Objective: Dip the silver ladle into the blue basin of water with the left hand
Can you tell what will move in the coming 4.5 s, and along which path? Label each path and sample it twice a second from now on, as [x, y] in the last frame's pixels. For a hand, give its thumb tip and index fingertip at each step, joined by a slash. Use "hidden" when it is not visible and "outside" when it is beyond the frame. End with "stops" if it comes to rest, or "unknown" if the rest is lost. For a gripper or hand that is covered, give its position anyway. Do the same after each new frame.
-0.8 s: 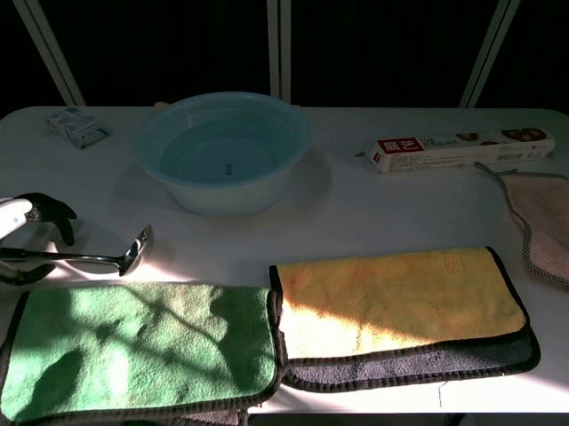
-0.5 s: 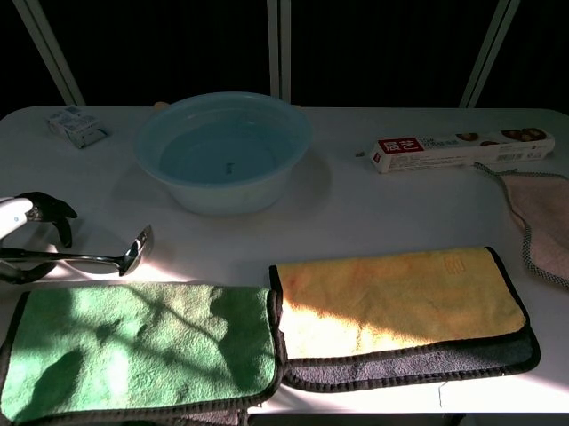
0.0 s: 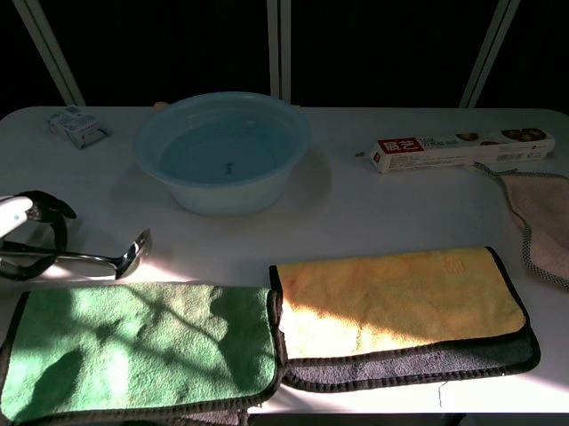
silver ladle: [80, 257] [88, 246] [82, 218] [75, 194] [71, 145] [114, 94] [171, 121] [186, 141] [191, 153] [195, 148]
left robot hand: [56, 257]/[60, 251] [53, 240]/[58, 233] [37, 211]/[42, 204] [22, 191]/[29, 182] [13, 142]/[20, 133] [56, 92]/[66, 81] [127, 111]/[135, 101] [146, 127]/[153, 118] [151, 138]/[158, 130] [153, 130]/[159, 123]

